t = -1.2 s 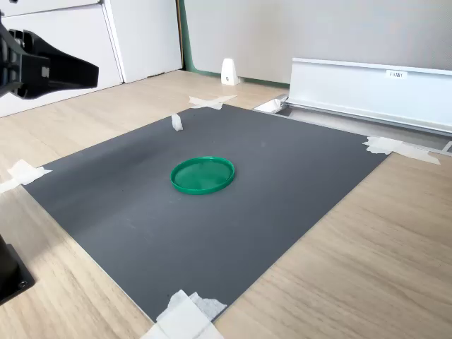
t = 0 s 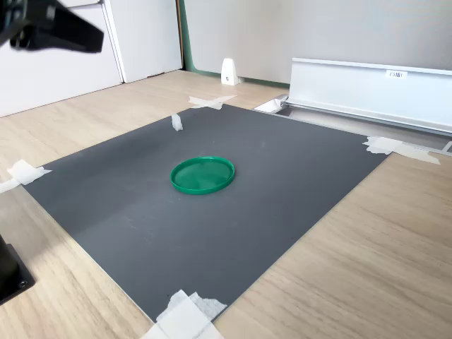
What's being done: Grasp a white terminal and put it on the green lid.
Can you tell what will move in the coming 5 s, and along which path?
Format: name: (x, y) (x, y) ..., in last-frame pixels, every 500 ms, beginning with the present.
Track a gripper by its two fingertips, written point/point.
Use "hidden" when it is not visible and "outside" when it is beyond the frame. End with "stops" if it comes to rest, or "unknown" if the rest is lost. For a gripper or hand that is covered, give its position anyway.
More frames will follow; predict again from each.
white terminal: (177, 122) (177, 122) (177, 122) (177, 122) (177, 122) (177, 122) (177, 122) (177, 122) (177, 122) (177, 123) (180, 89)
gripper: (97, 38)/(97, 38) (118, 30)/(118, 30) (147, 46)/(158, 45) (136, 32)/(185, 19) (141, 66)/(183, 53) (147, 97)/(184, 85) (151, 107)/(187, 95) (155, 118)/(190, 105) (156, 124)/(191, 112) (168, 122)/(181, 118) (170, 97)/(175, 95)

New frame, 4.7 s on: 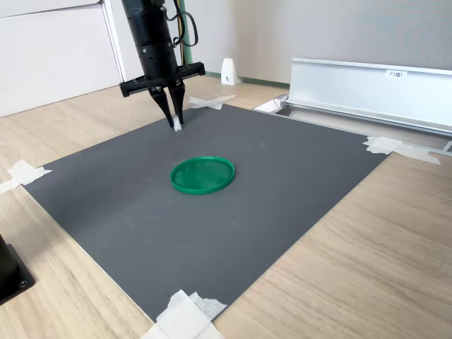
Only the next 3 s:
white terminal: (177, 123) (182, 66) (194, 125) (201, 162) (202, 170) stops
gripper: (172, 121)/(177, 120) (179, 65)/(184, 63) (198, 123)/(205, 121) (198, 162)/(205, 160) (185, 153)/(229, 140) outside outside

